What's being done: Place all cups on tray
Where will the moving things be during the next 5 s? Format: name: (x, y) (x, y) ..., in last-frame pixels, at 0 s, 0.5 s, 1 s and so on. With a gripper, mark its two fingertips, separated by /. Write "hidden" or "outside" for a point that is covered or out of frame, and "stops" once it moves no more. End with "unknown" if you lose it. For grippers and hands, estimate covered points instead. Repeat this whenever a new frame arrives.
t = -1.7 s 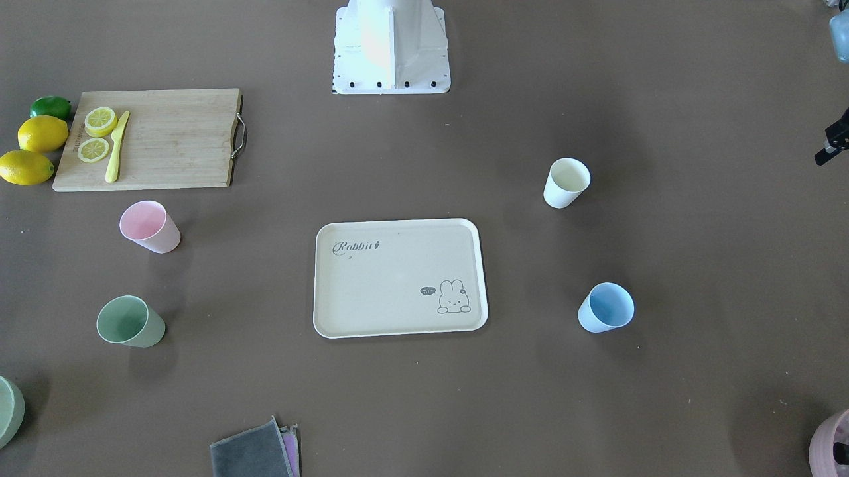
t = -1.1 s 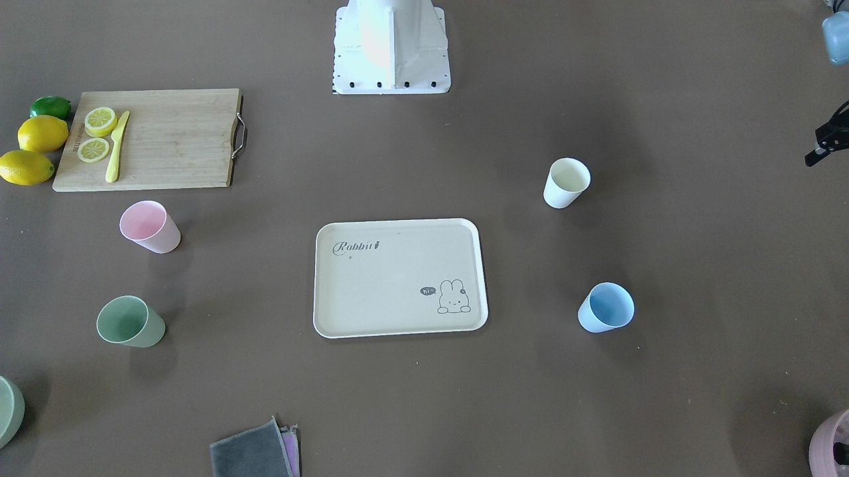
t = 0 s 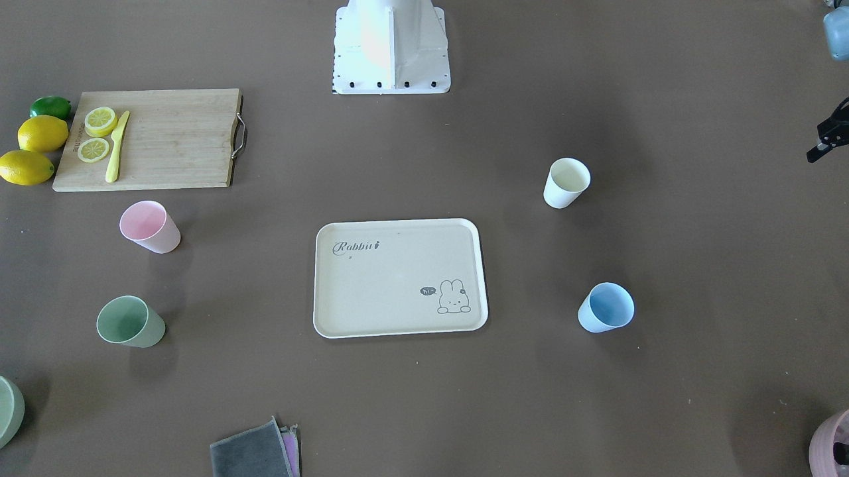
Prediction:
pink cup: (150, 227) (150, 227) (150, 227) (150, 227) (152, 227) (167, 229) (199, 233) (282, 245) (302, 248) (323, 250) (341, 252)
cream cup: (566, 183) (566, 183) (566, 183) (566, 183) (566, 183) (566, 183) (566, 183) (564, 183) (543, 187) (523, 190) (502, 196)
robot's left gripper: outside/(812, 160) outside/(811, 153) (819, 173)/(772, 158) (784, 177)/(739, 163) (782, 180)/(737, 166) (764, 178)/(721, 165) (686, 171)/(643, 162) (640, 175)/(599, 166) (602, 193)/(568, 185) (570, 195)/(561, 193) (517, 205)/(515, 205)
robot's right gripper: outside outside (36, 207)/outside (127, 212)/(79, 228) (149, 221)/(108, 233) (141, 229)/(126, 233) (179, 239)/(178, 240) (272, 251)/(270, 252) (312, 258)/(310, 258) (321, 258)/(320, 258) (327, 253)/(320, 255)

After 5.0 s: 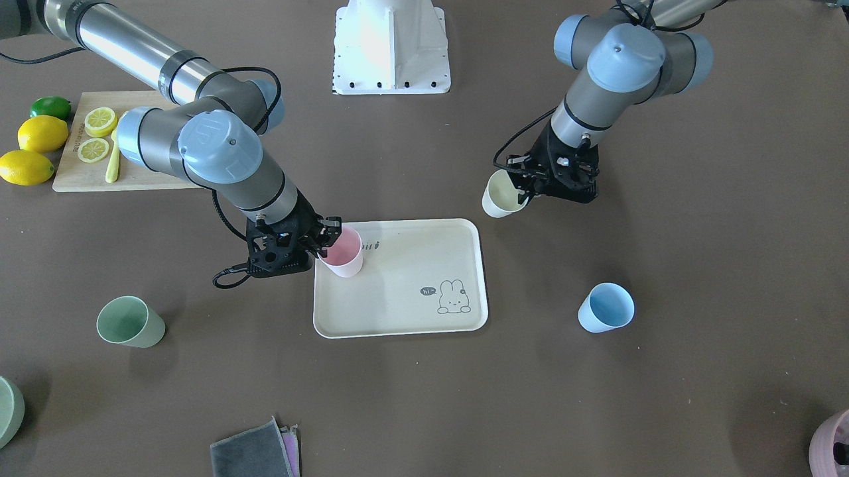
green cup: (130, 322) (130, 322) (130, 322) (130, 322) (130, 322) (164, 321) (203, 320) (254, 311) (309, 296) (324, 302) (333, 306)
cream cup: (504, 193) (480, 218) (456, 242) (445, 253) stops
blue cup: (606, 307) (606, 307) (606, 307) (606, 307) (606, 307) (606, 307) (606, 307) (606, 307) (605, 307) (562, 309) (514, 304)
robot's left gripper: (522, 202)/(520, 202) (469, 233)/(468, 233) (466, 260)/(461, 259) (485, 268)/(445, 264) (492, 271)/(443, 266) (525, 289)/(473, 284) (658, 327)/(602, 318) (672, 323)/(620, 315) (654, 314)/(610, 306) (609, 320)/(607, 319) (520, 303)/(518, 303)
robot's right gripper: (326, 254)/(321, 254) (297, 263)/(260, 269) (184, 311)/(131, 319) (121, 339)/(65, 346) (131, 326)/(78, 332) (126, 324)/(106, 327) (153, 333)/(151, 333) (249, 314)/(247, 314) (295, 301)/(293, 301) (308, 302)/(306, 302) (326, 305)/(297, 307)

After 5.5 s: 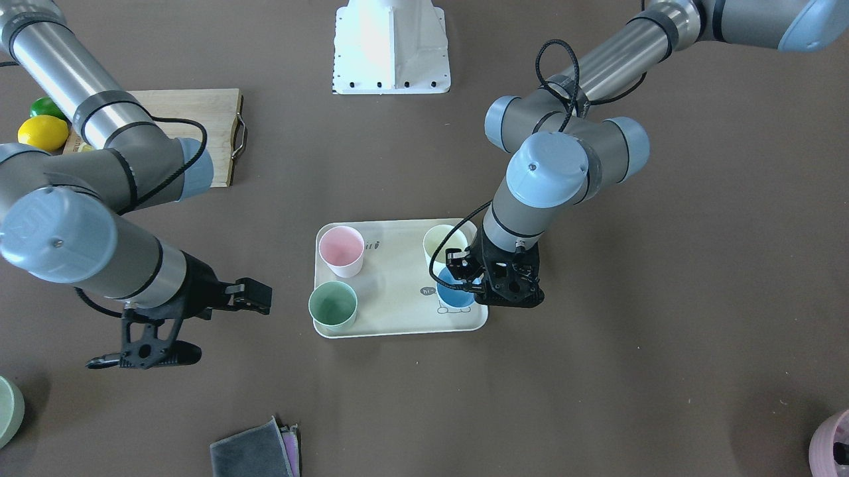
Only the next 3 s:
robot's left gripper: (479, 287)/(472, 286) (565, 310)/(514, 305) (720, 306)/(661, 295) outside/(790, 240) outside/(800, 206) outside/(800, 192) outside/(801, 188)
robot's right gripper: (271, 309)/(217, 314) (201, 316)/(147, 322) (52, 325)/outside outside outside outside outside

